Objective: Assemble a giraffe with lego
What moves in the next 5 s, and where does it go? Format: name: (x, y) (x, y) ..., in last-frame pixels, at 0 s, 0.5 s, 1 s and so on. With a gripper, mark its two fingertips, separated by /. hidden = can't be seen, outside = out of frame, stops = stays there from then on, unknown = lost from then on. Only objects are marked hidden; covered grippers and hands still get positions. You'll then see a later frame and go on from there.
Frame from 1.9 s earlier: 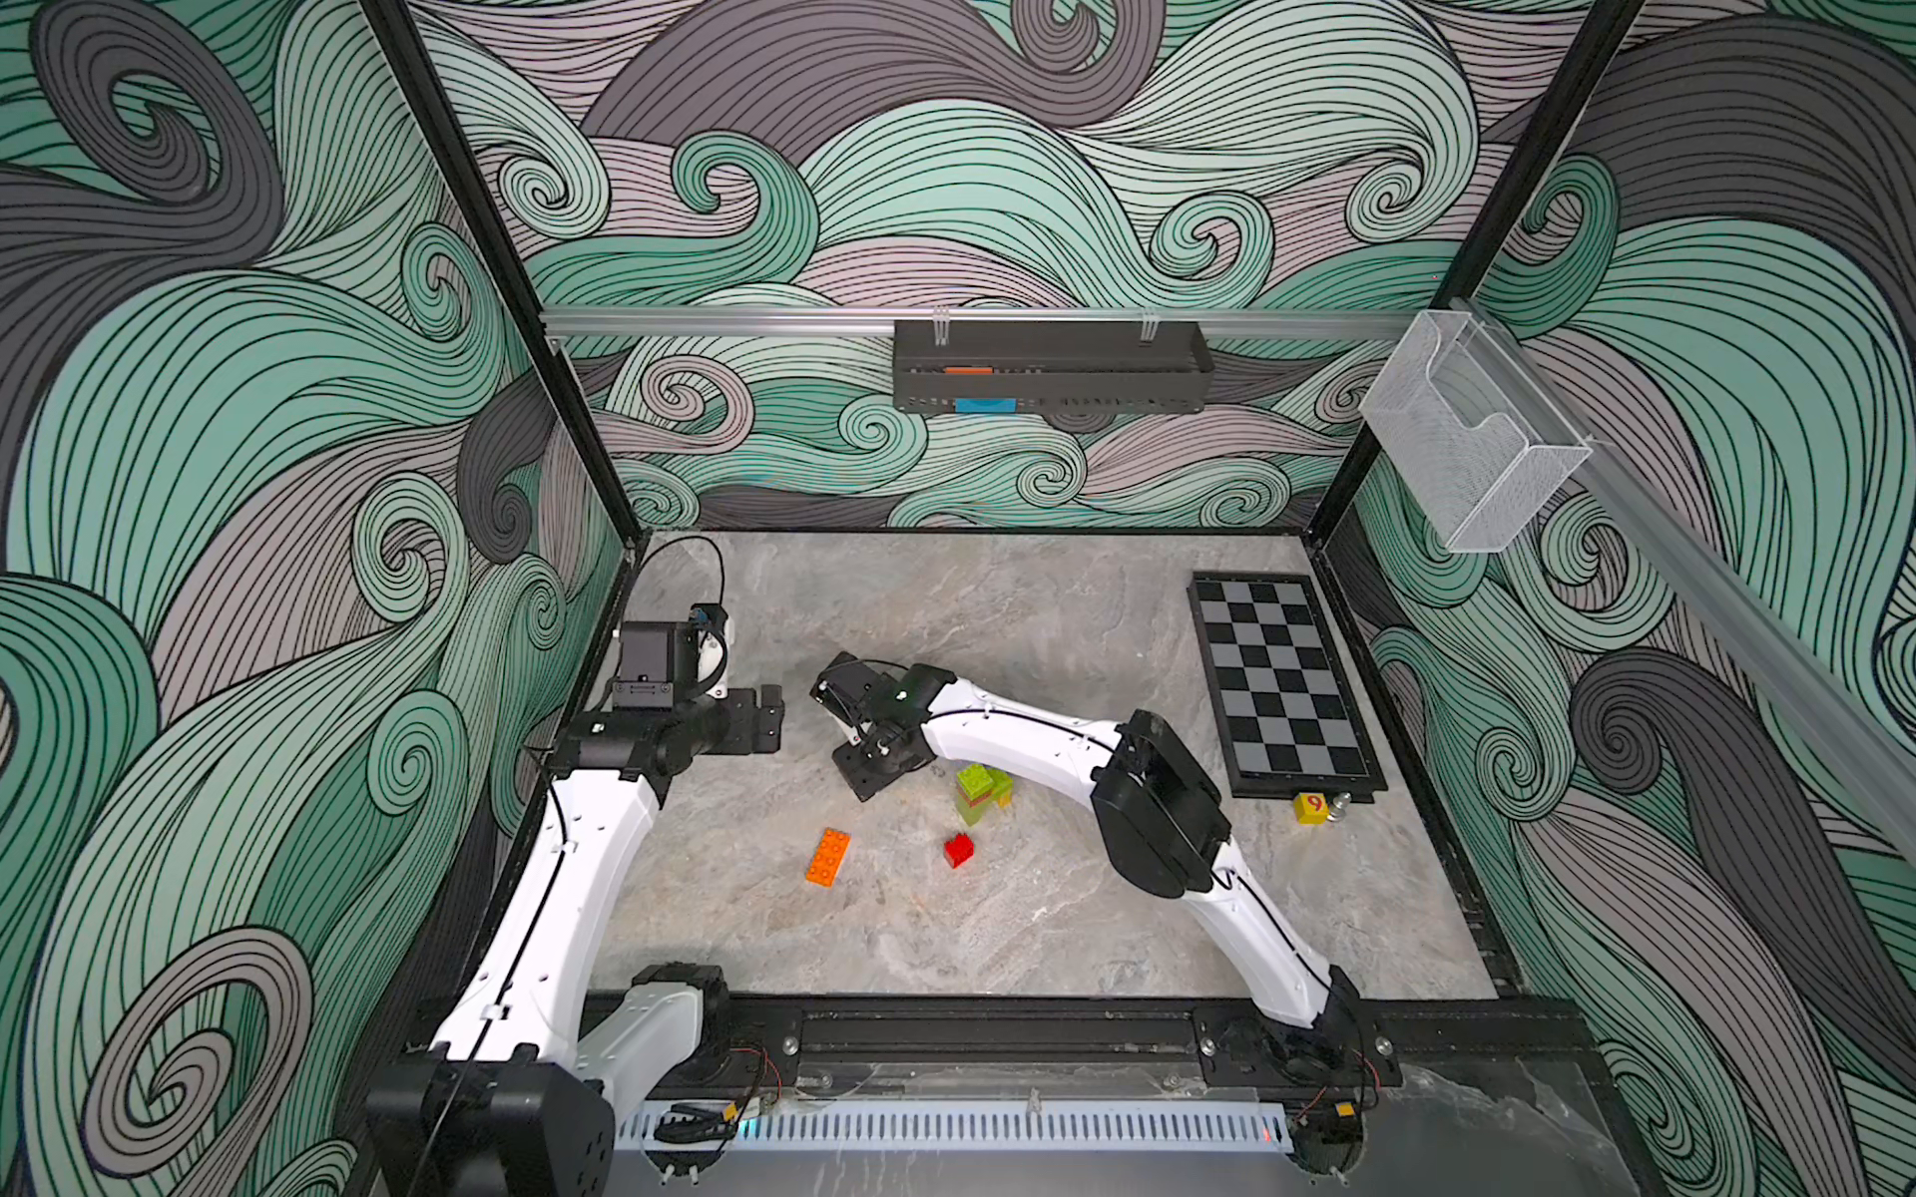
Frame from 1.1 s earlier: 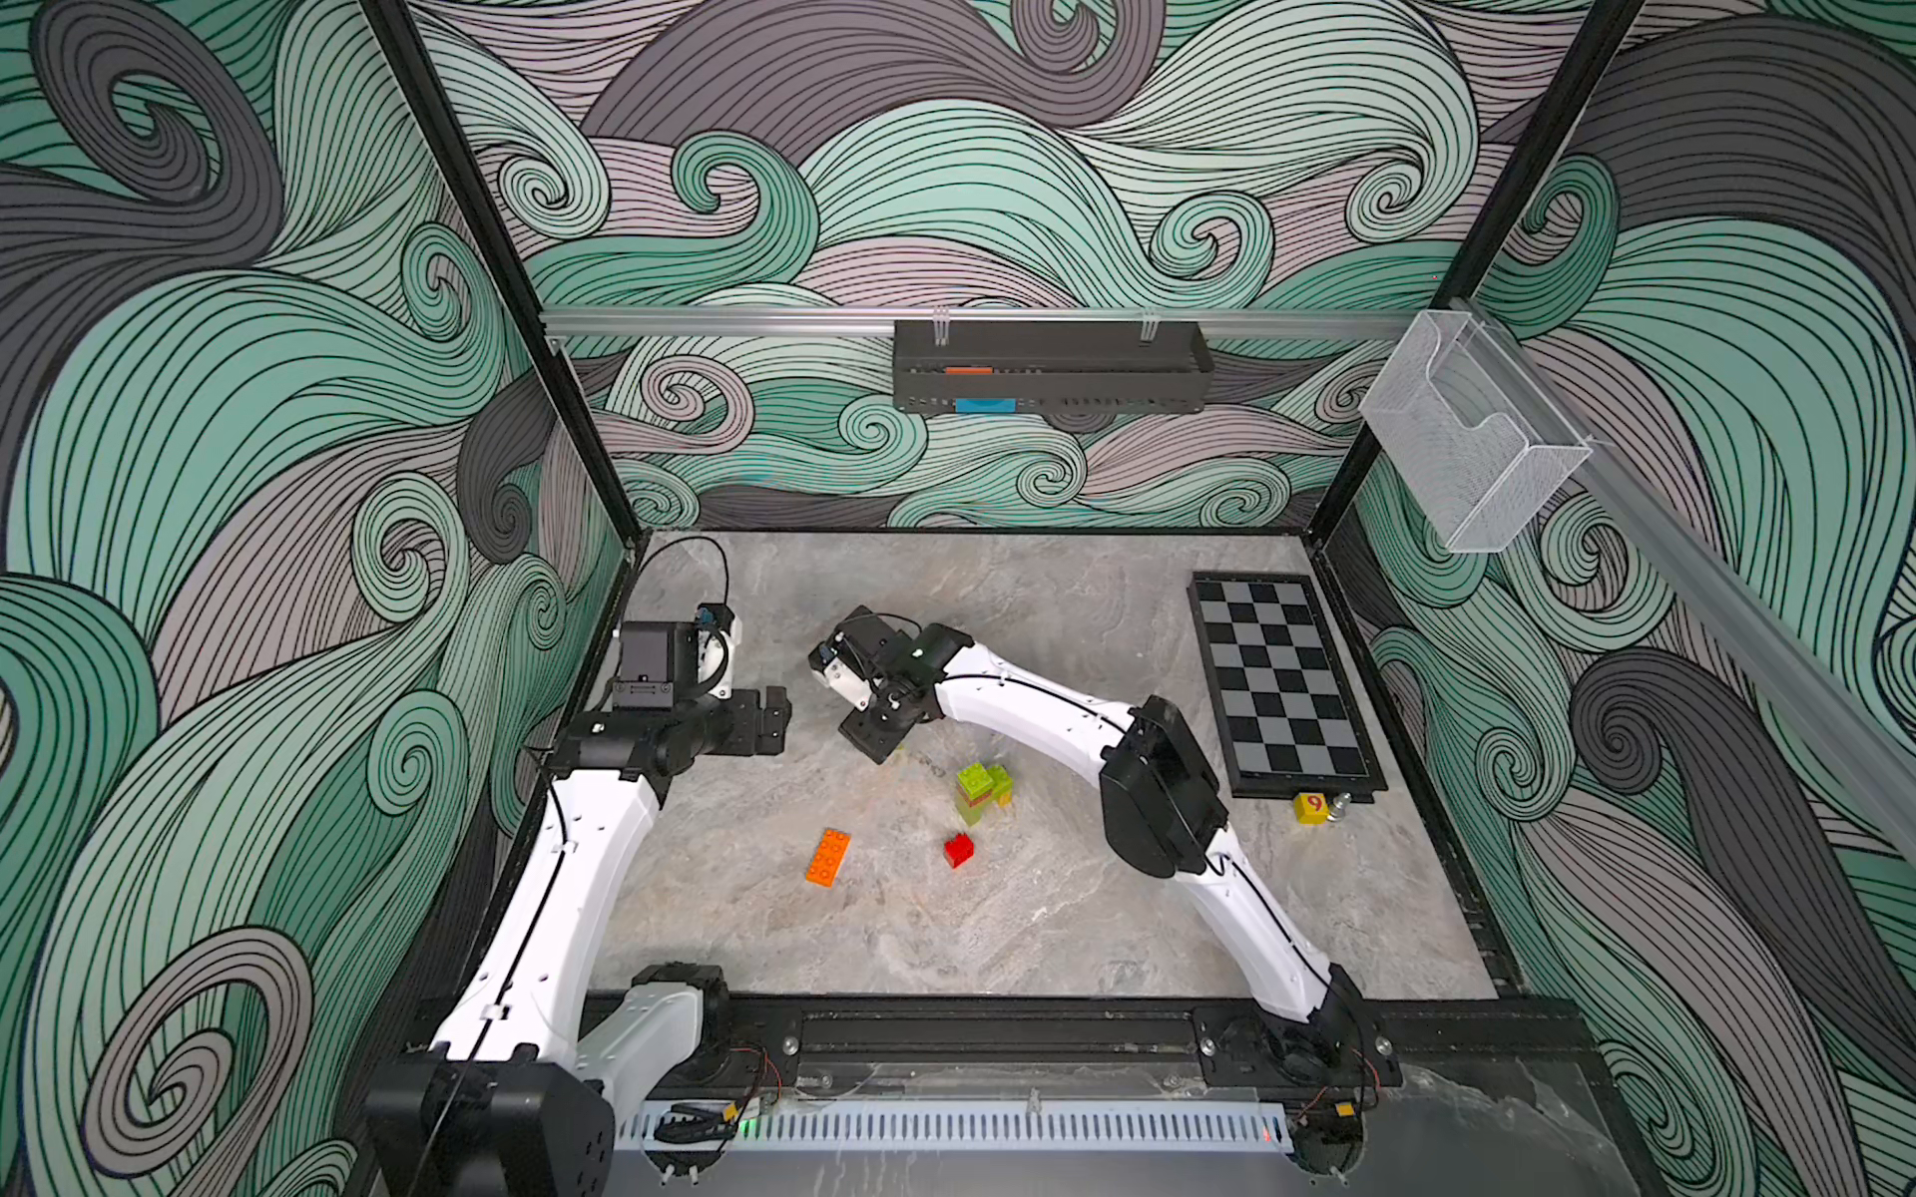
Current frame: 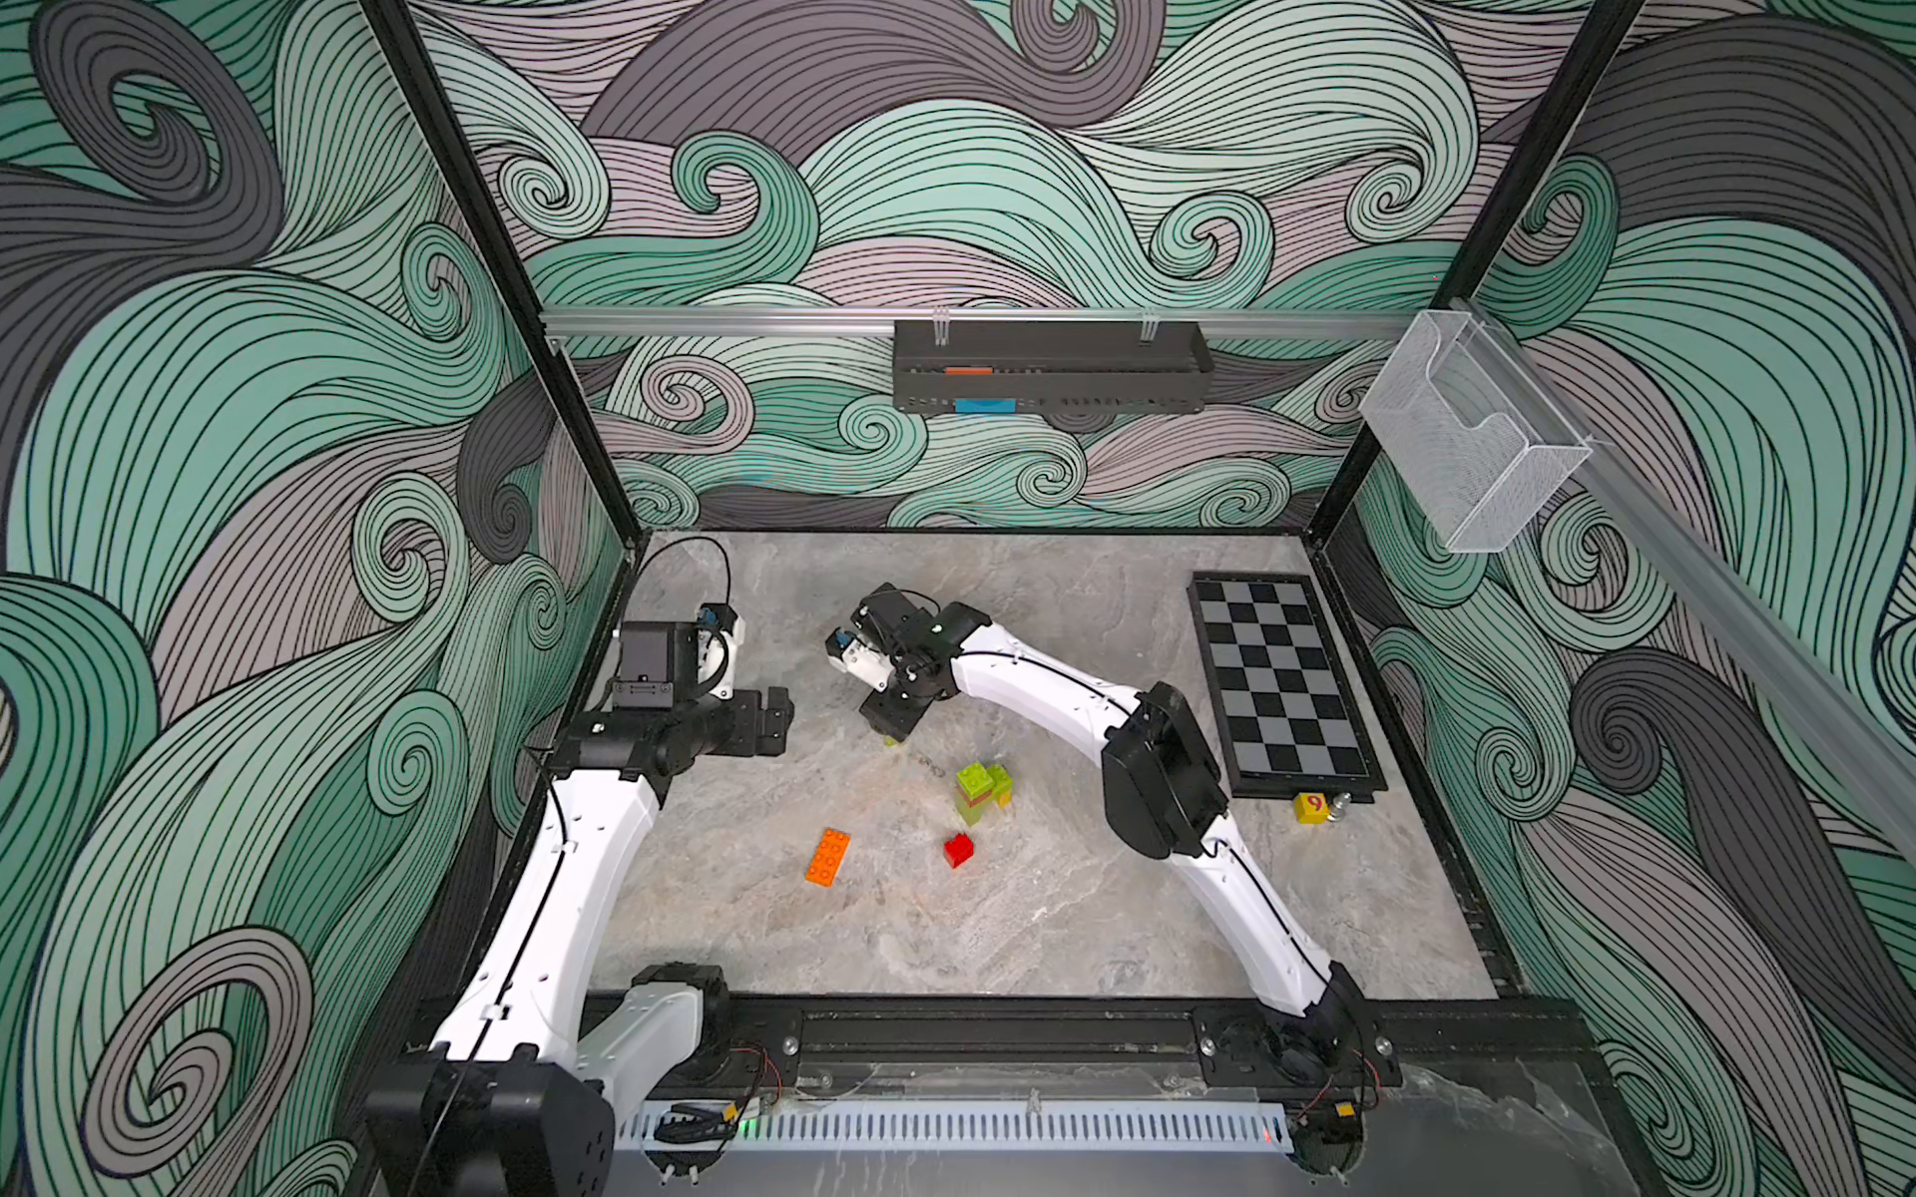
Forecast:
small lime green brick: (898, 742) hidden hidden (965, 681) (955, 708) (940, 697) hidden hidden (940, 700) hidden hidden
robot's left gripper: (711, 707)/(790, 711) (712, 707)/(790, 711) (719, 703)/(796, 716) (840, 636)/(878, 707) (911, 658)/(930, 731) (934, 660)/(950, 713) (941, 670)/(950, 705) (941, 679)/(948, 705) (944, 705)/(953, 730) (957, 733)/(971, 752) (968, 747)/(984, 766)
robot's right gripper: (879, 720)/(901, 692) (882, 737)/(899, 715) (893, 731)/(901, 722) (957, 663)/(968, 666) (953, 681)/(959, 689) (932, 680)/(935, 688) (931, 675)/(935, 683) (931, 681)/(935, 690) (1005, 671)/(1018, 692) (1031, 750)/(1056, 765) (1068, 759)/(1116, 772)

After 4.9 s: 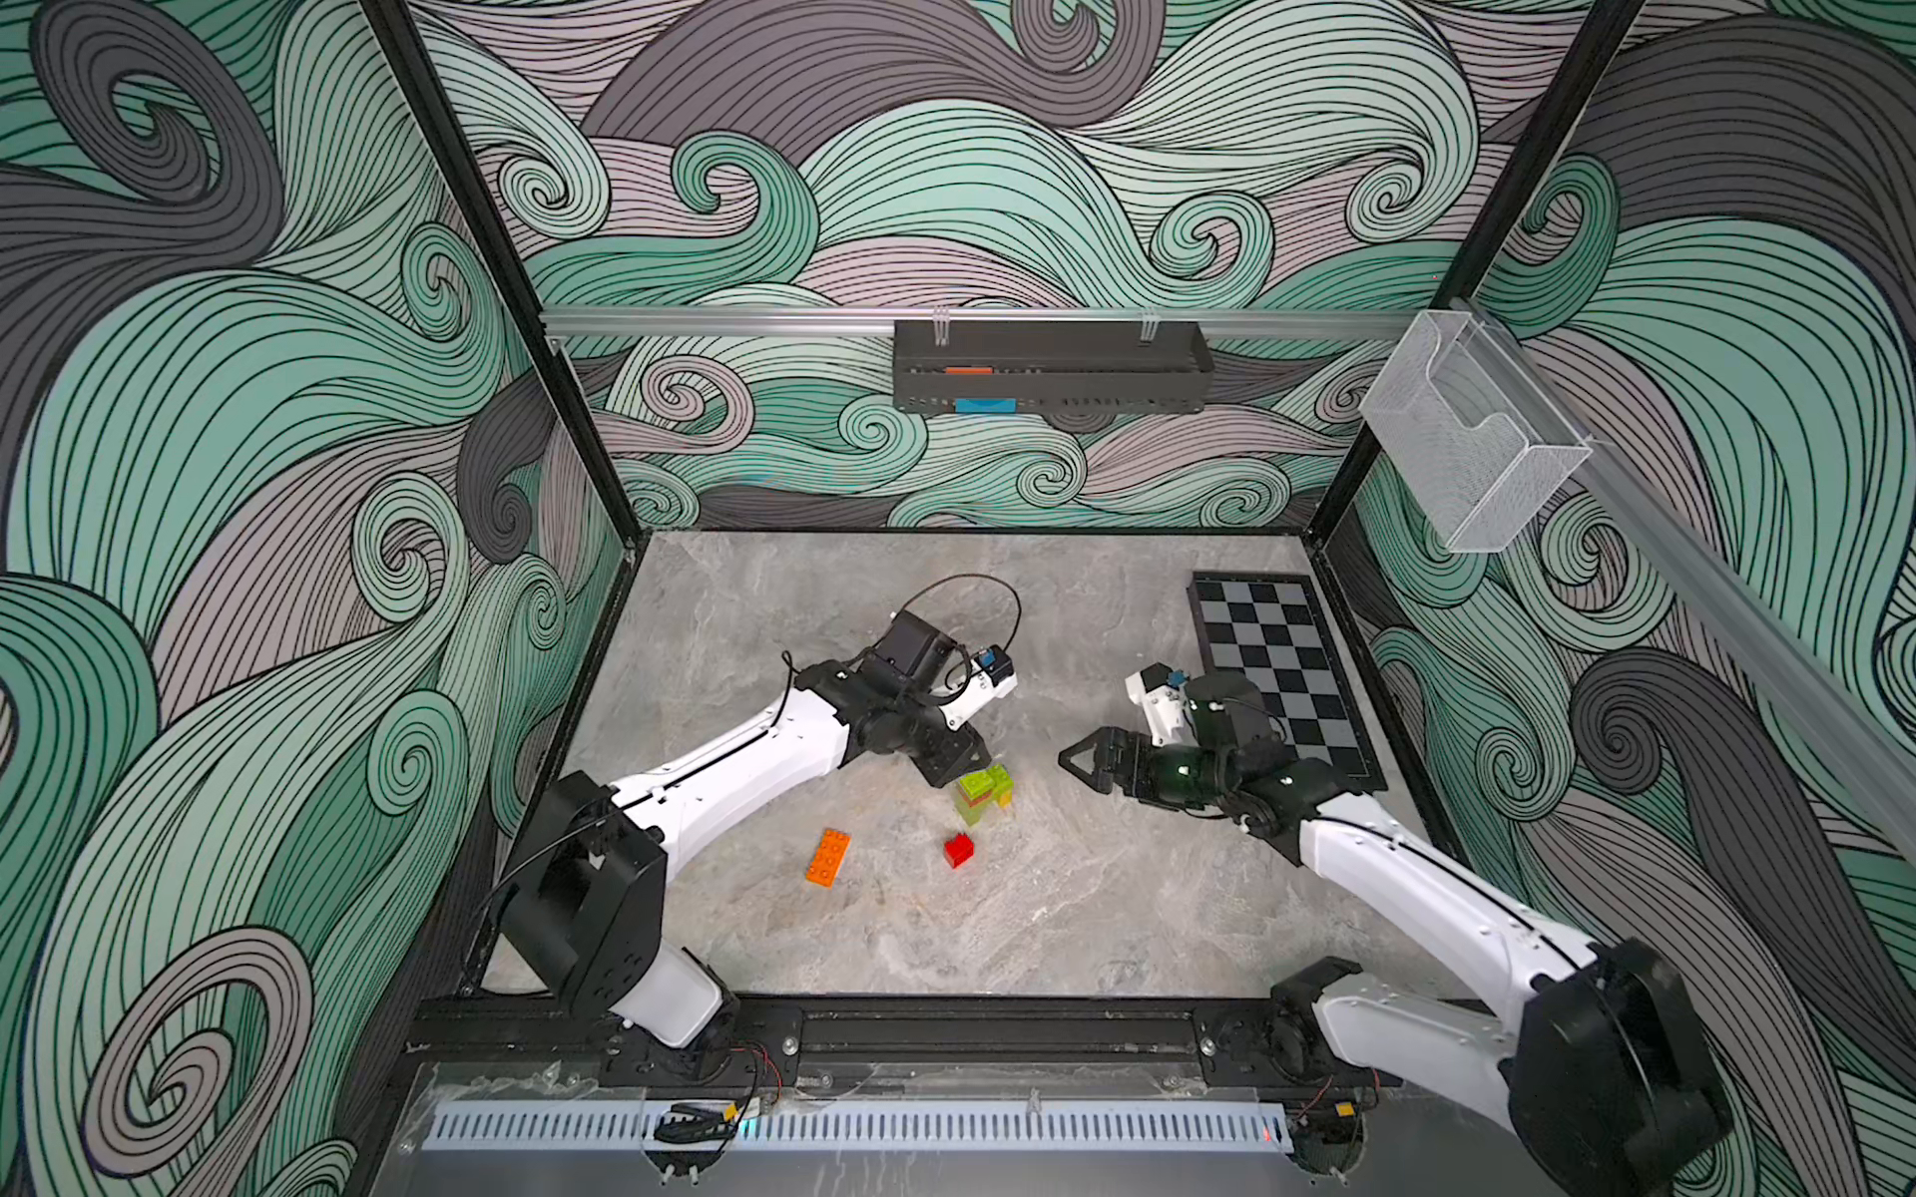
lime green lego giraffe body: (982, 790) (982, 790) (986, 790) (997, 790) (1012, 787) (1030, 781) stops
robot's left gripper: (969, 742)/(985, 761) (968, 759)/(985, 777) (977, 764)/(993, 783) (986, 762)/(1003, 782) (998, 759)/(1015, 779) (1019, 752)/(1033, 773) (1029, 751)/(1045, 775) (982, 711)/(1019, 785) (862, 751)/(902, 818) (813, 821)/(853, 884) (824, 834)/(848, 872)
robot's right gripper: (1062, 755)/(1108, 768) (1084, 769)/(1135, 782) (1084, 770)/(1135, 783) (1088, 775)/(1139, 790) (1091, 778)/(1143, 793) (1095, 786)/(1147, 800) stops

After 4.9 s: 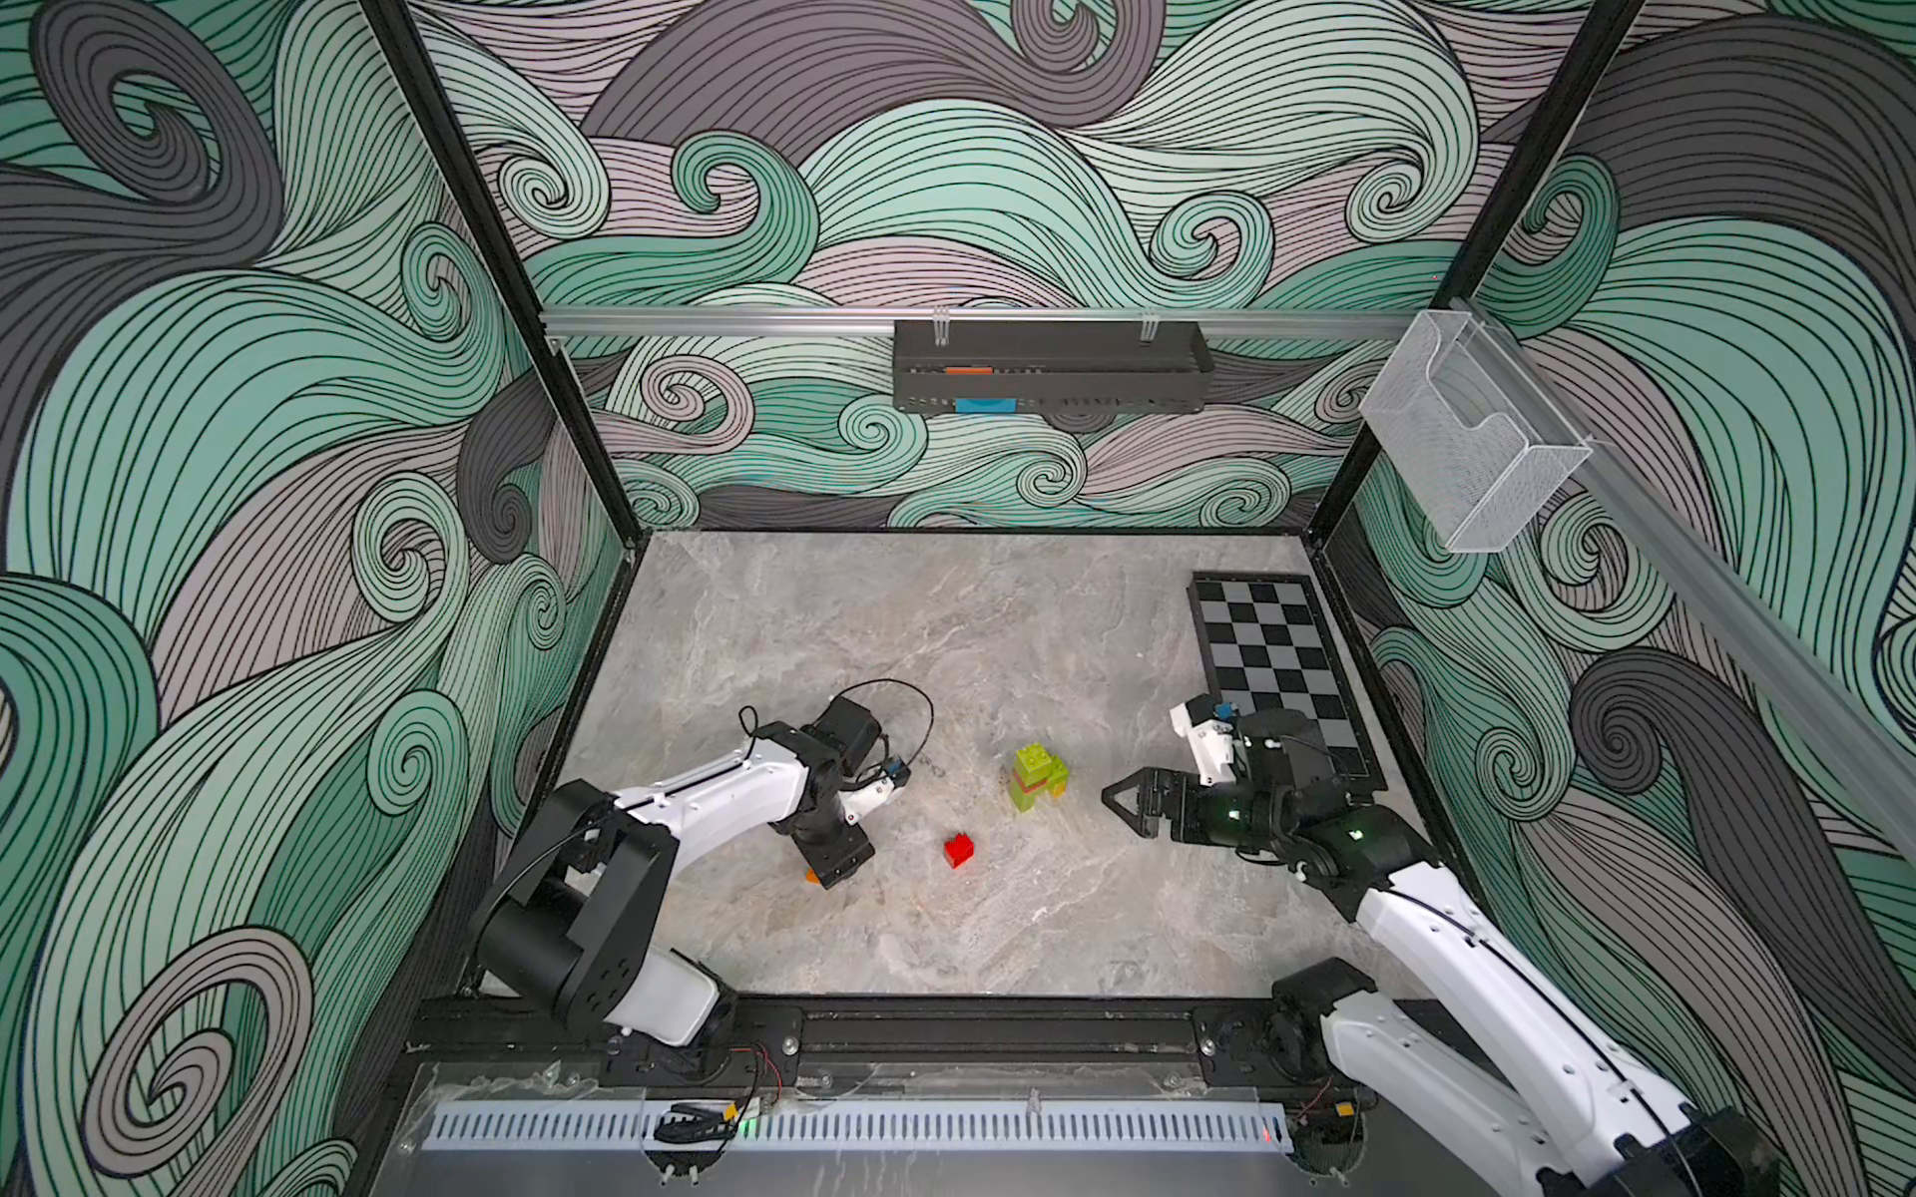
flat orange brick: (826, 856) hidden hidden hidden (925, 769) (1033, 760) hidden (1015, 769) stops
robot's left gripper: (817, 828)/(848, 873) (844, 848)/(864, 896) (823, 860)/(837, 898) (828, 863)/(837, 886) (911, 763)/(921, 787) (1025, 740)/(1035, 764) stops
robot's right gripper: (1105, 792)/(1158, 799) (1106, 792)/(1159, 799) (1106, 791)/(1160, 797) (1105, 791)/(1159, 798) (1099, 783)/(1153, 790) (1074, 749)/(1117, 759) (1073, 721)/(1102, 736) (1067, 733)/(1088, 750) (1061, 738)/(1080, 754) (1064, 725)/(1081, 739) (1060, 739)/(1072, 752)

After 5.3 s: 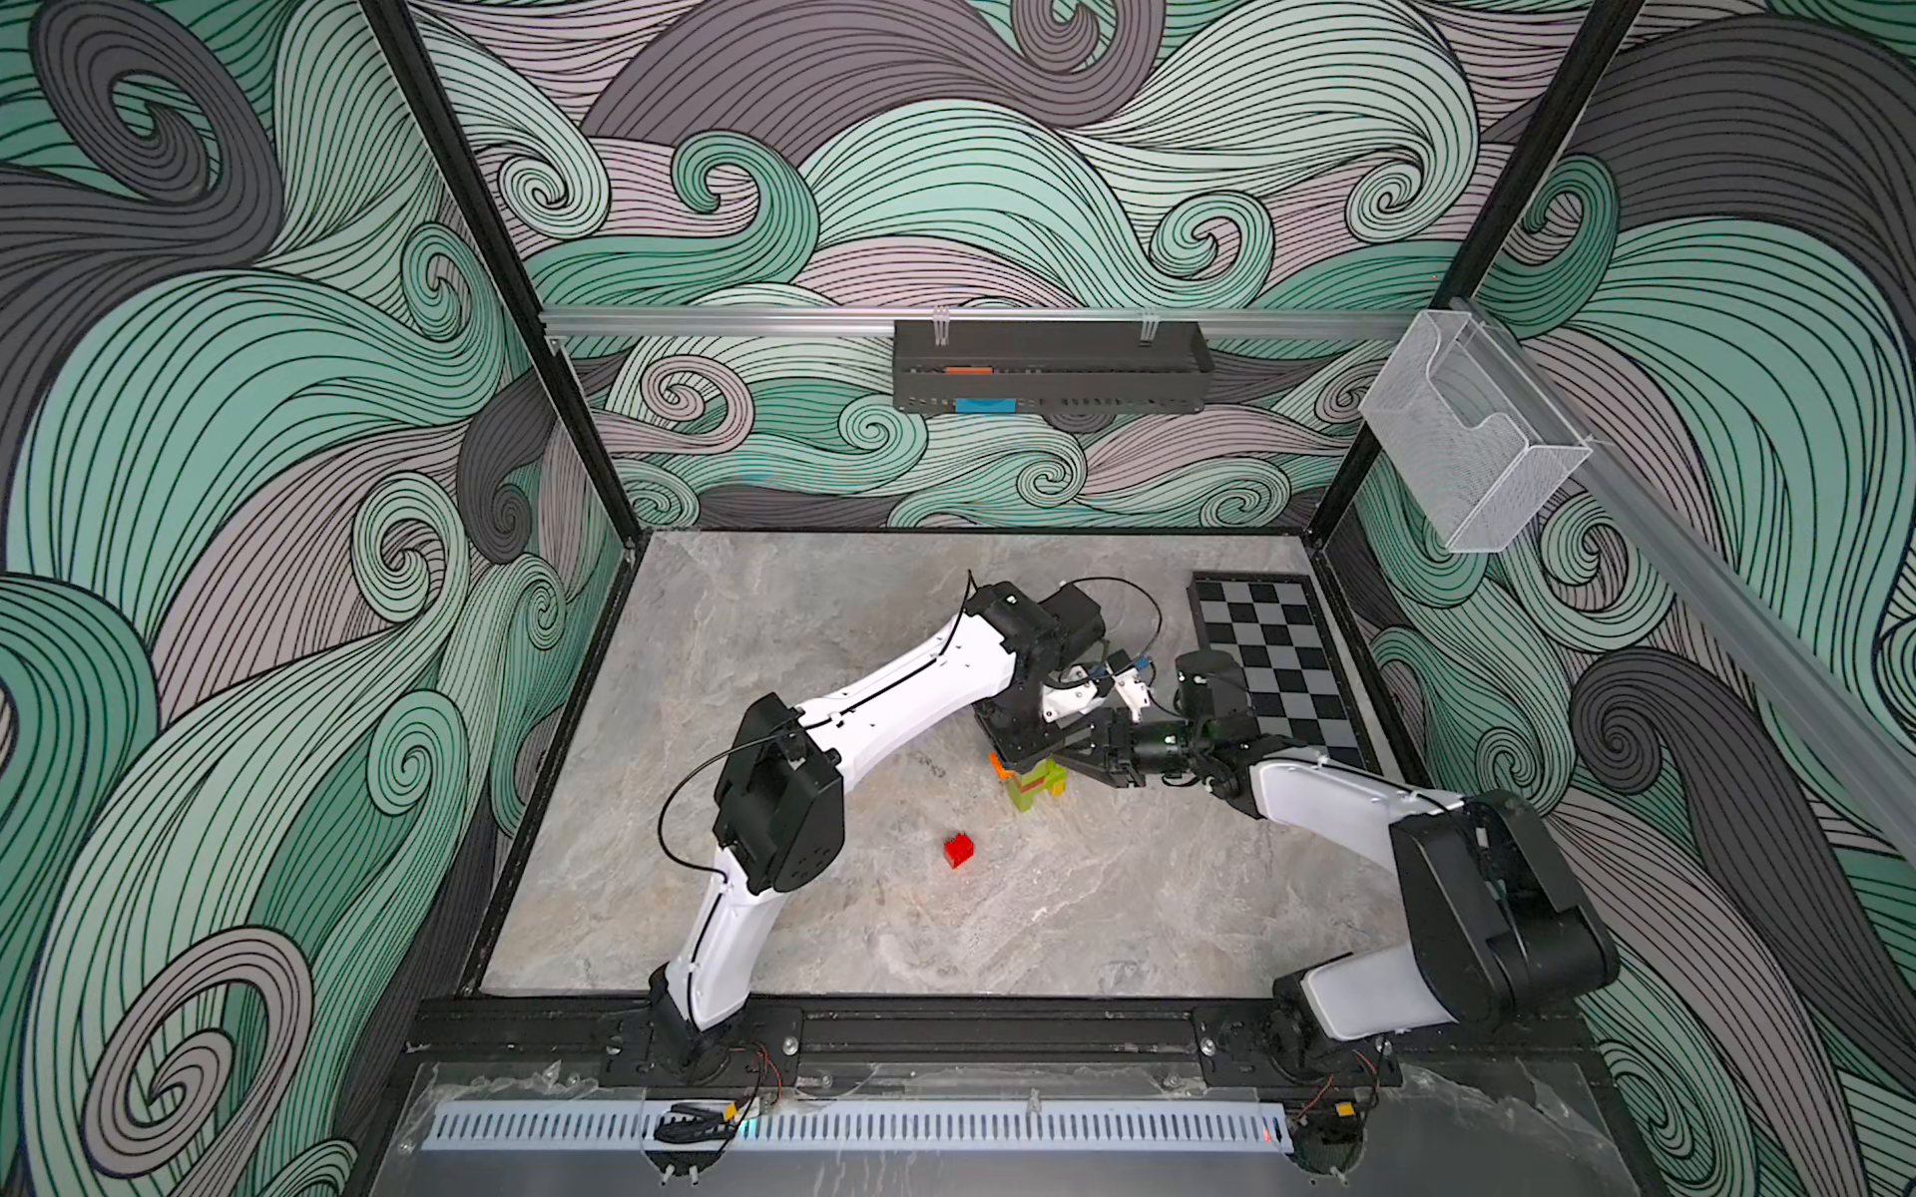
lime green lego giraffe body: (1036, 778) (1033, 778) hidden hidden hidden (994, 709) (991, 709) (991, 708) (1008, 705) (1028, 707) (1022, 722)
flat orange brick: (1012, 766) (1006, 763) (1047, 738) (1088, 713) (1129, 688) hidden hidden hidden (1129, 688) stops
robot's left gripper: (1010, 747)/(1023, 769) (1011, 748)/(1023, 770) (995, 736)/(1026, 790) (984, 729)/(1008, 779) (981, 705)/(1007, 764) (869, 682)/(929, 726) (820, 709)/(885, 737) (822, 703)/(886, 725) (866, 654)/(922, 673) (966, 677)/(1005, 696) (995, 694)/(1010, 696)
robot's right gripper: (1043, 743)/(1054, 753) (1032, 747)/(1040, 754) (1032, 751)/(1040, 755) (1038, 758)/(1048, 764) (1052, 777)/(1065, 786) (1032, 717)/(1070, 724) (1004, 721)/(1047, 725) (1007, 727)/(1017, 727) (1028, 711)/(1038, 710) (1044, 719)/(1054, 715) (1036, 729)/(1046, 723)

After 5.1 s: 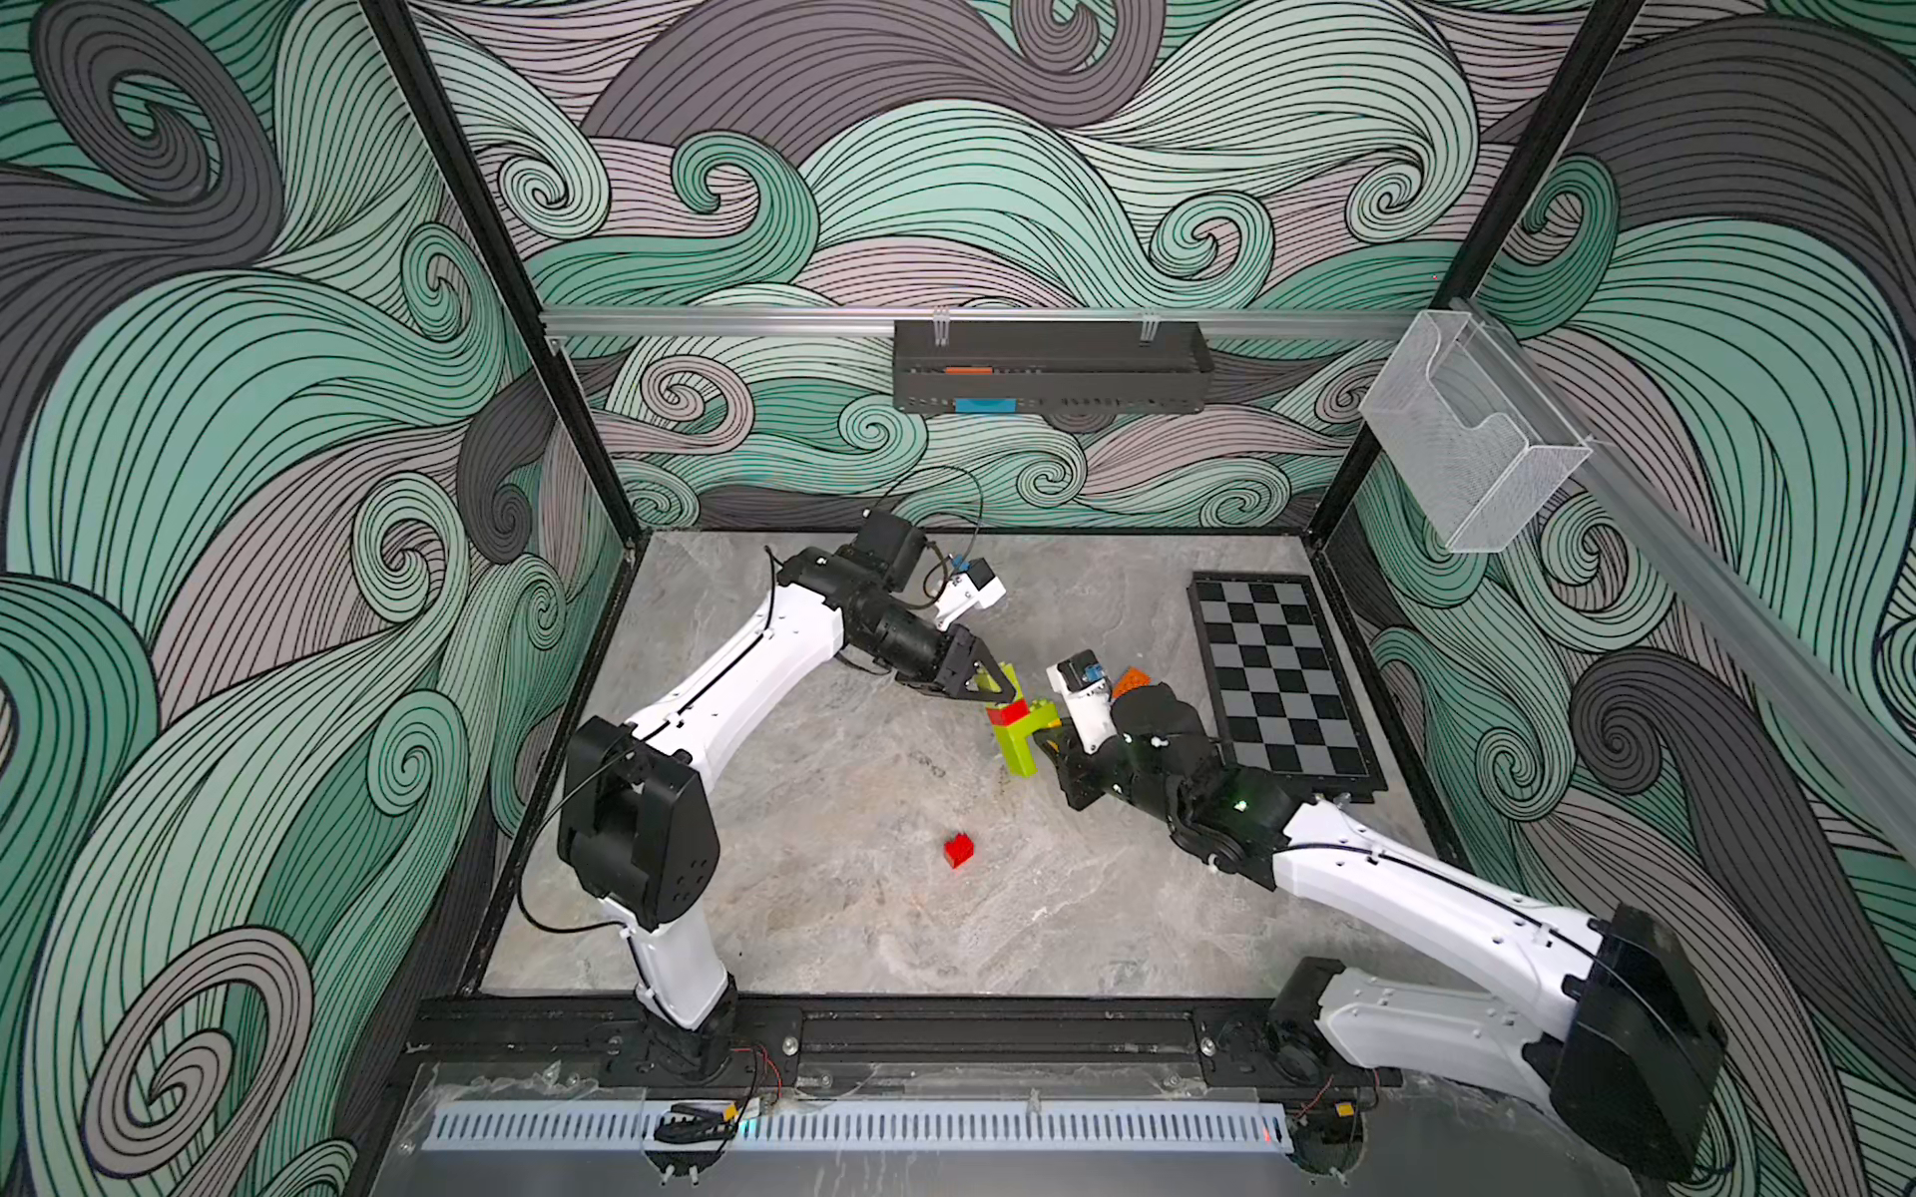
small lime green brick: (1000, 679) (1015, 682) hidden hidden (1036, 784) stops
lime green lego giraffe body: (1021, 724) (1031, 722) (1036, 747) (1040, 780) (1042, 799) stops
flat orange brick: (1129, 688) (1129, 688) (1129, 688) (1129, 688) (1129, 688) (1129, 688) (1127, 692) (1116, 679) (1102, 660) (1091, 652) (1079, 644)
robot's left gripper: (996, 695)/(1012, 697) (1006, 686)/(1020, 693) (1034, 761)/(1040, 786) (1042, 779)/(1046, 807) (1019, 718)/(1037, 799) (888, 666)/(936, 725) (866, 673)/(917, 721) (857, 669)/(909, 712) (882, 656)/(926, 688) (990, 625)/(1020, 705) (1039, 615)/(1062, 684)
robot's right gripper: (1038, 730)/(1047, 725) (1071, 778)/(1122, 752) (1145, 781)/(1217, 778) (1178, 776)/(1246, 800) (1150, 728)/(1218, 752) (1101, 677)/(1160, 697) (1113, 679)/(1149, 692) (1118, 693)/(1136, 700) (1096, 653)/(1107, 659) (1082, 635)/(1082, 646) (1082, 621)/(1078, 634)

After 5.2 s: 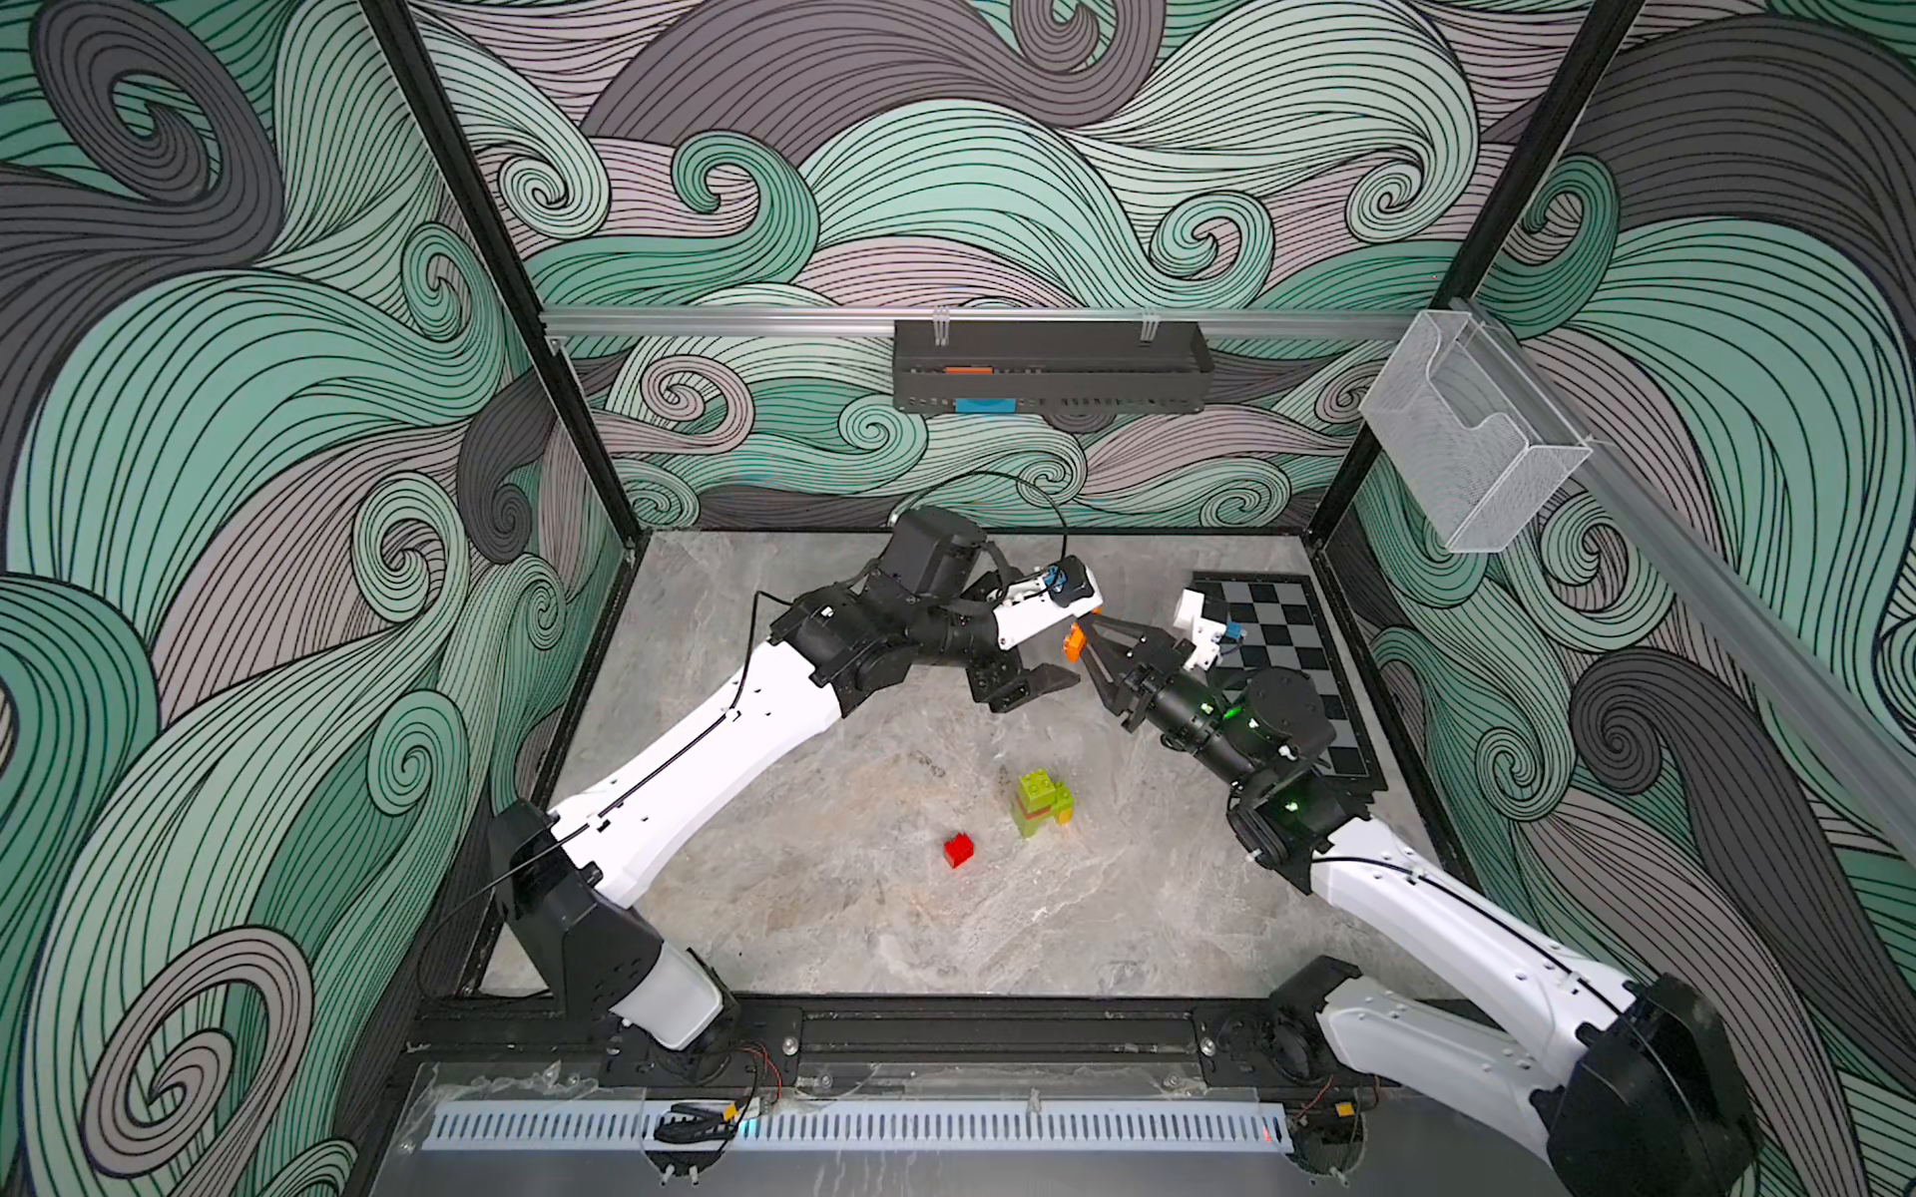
flat orange brick: (1075, 640) (1055, 642) (1036, 643) (1003, 736) (1007, 753) (1012, 769) (1046, 776) (1036, 775) stops
robot's left gripper: (1052, 612)/(1075, 680) (1065, 638)/(1072, 655) (1036, 628)/(1041, 643) (984, 715)/(978, 726) (1009, 748)/(1000, 756) (987, 748)/(981, 758) (1014, 752)/(1010, 763) (1011, 758)/(1008, 766) (993, 765)/(989, 773) stops
robot's right gripper: (1083, 620)/(1079, 632) (1085, 621)/(1081, 633) (1108, 642)/(1102, 671) (1096, 657)/(1113, 666) (1067, 746)/(1096, 758) (1045, 765)/(1079, 774) (1041, 751)/(1074, 760) (1041, 754)/(1068, 761) (1039, 763)/(1064, 769) stops

